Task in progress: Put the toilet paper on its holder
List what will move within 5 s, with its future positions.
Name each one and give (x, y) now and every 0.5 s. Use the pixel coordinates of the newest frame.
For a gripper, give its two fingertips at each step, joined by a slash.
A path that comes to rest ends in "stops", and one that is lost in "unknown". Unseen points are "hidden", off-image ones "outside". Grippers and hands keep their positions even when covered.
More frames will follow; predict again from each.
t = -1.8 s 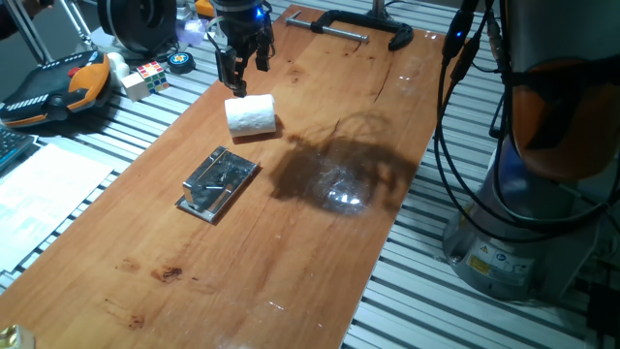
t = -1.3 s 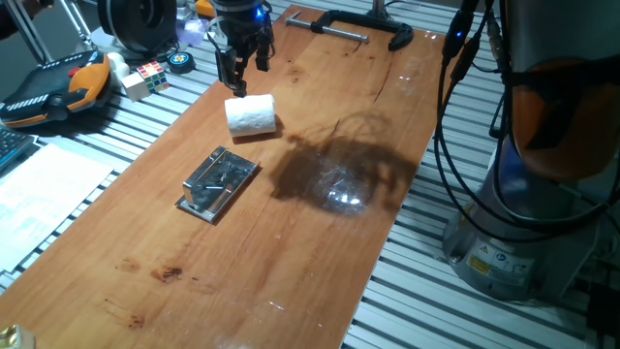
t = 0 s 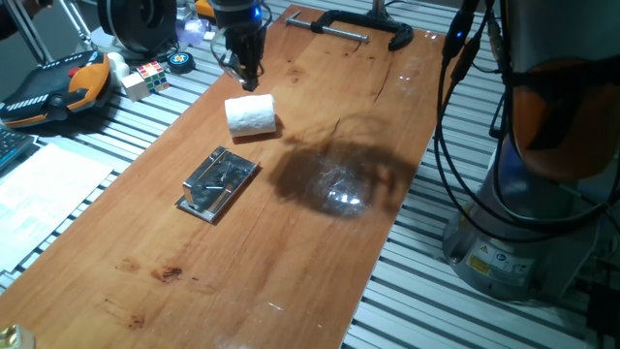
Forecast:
gripper: (252, 91)/(252, 91) (249, 95)/(249, 95) (247, 93)/(247, 93) (245, 95)/(245, 95) (242, 99)/(243, 99) (242, 98)/(242, 98) (243, 99)/(243, 98) (242, 99)/(242, 99) (242, 100)/(242, 98) (243, 106)/(245, 92) (242, 106)/(245, 87)

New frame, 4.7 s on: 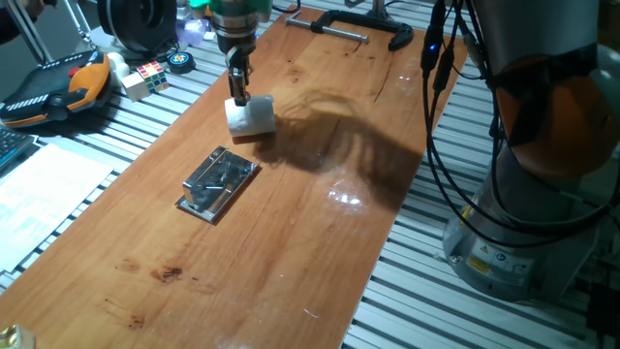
gripper: (242, 107)/(246, 89) (243, 105)/(246, 86) (247, 110)/(251, 84) (249, 116)/(253, 90) (250, 119)/(253, 93) (249, 121)/(253, 97) (249, 124)/(253, 100) (249, 122)/(252, 106) (248, 119)/(250, 105) (242, 114)/(245, 99) (236, 113)/(240, 98)

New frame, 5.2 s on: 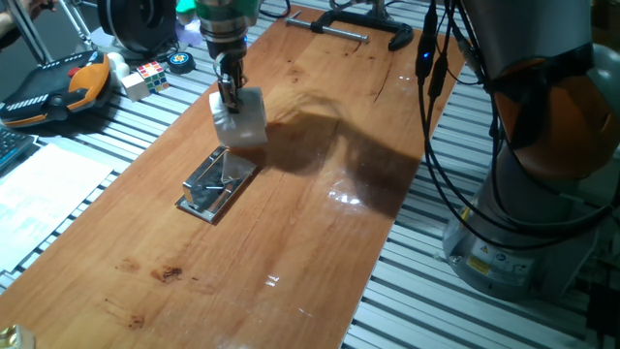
gripper: (236, 114)/(240, 99) (237, 115)/(240, 100) (236, 115)/(240, 101) (234, 115)/(241, 101) (232, 112)/(243, 100) (230, 109)/(244, 97) (229, 107)/(246, 97) (228, 106)/(247, 98) (228, 104)/(249, 98) stops

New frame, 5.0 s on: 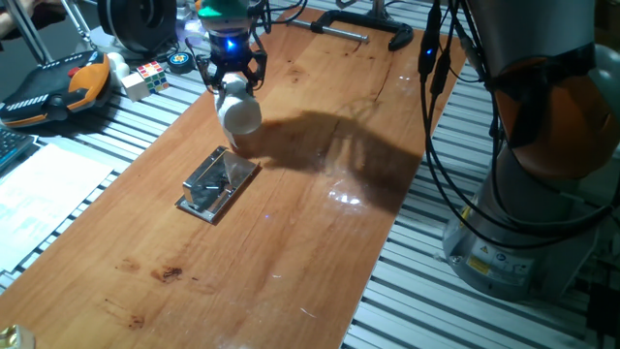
white toilet paper roll: (237, 106) (237, 106) (238, 107) (239, 108) (240, 110) (241, 114) (242, 118) (242, 121) (242, 125) (243, 130) (241, 132)
gripper: (227, 101)/(249, 99) (227, 99)/(250, 100) (229, 98)/(251, 101) (232, 98)/(253, 104) (234, 97)/(252, 105) (236, 100)/(252, 110) (238, 104)/(251, 117) (238, 106)/(252, 118) (238, 112)/(253, 123) (238, 118)/(255, 129) (236, 120)/(253, 130)

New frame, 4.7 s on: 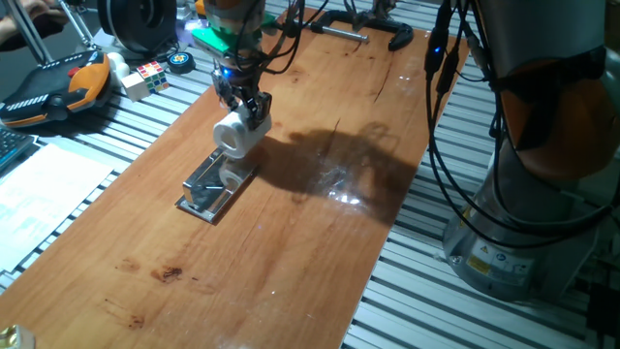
white toilet paper roll: (242, 131) (240, 133) (237, 136) (233, 141) (229, 146) (225, 151) (219, 156) (216, 159) stops
gripper: (237, 119)/(254, 129) (236, 121)/(253, 131) (233, 123)/(250, 133) (229, 127)/(246, 138) (224, 132)/(241, 143) (220, 137)/(237, 149) (214, 141)/(231, 154) (212, 145)/(228, 158) stops

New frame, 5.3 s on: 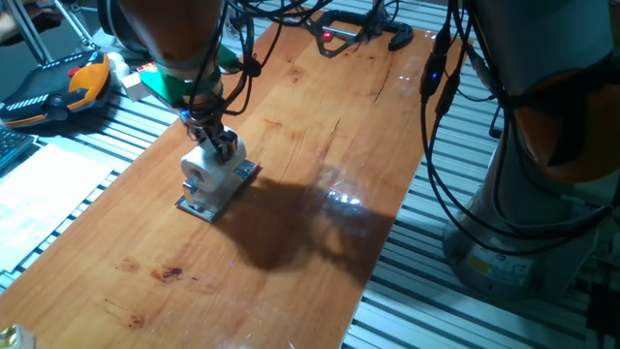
gripper: (208, 149)/(224, 162) (202, 152)/(218, 166) (199, 157)/(216, 170) (199, 157)/(216, 170) (200, 156)/(216, 168) (194, 149)/(221, 170) (192, 140)/(222, 163) (194, 124)/(225, 144) (208, 111)/(229, 123) (222, 110)/(226, 112) (229, 106)/(229, 106)

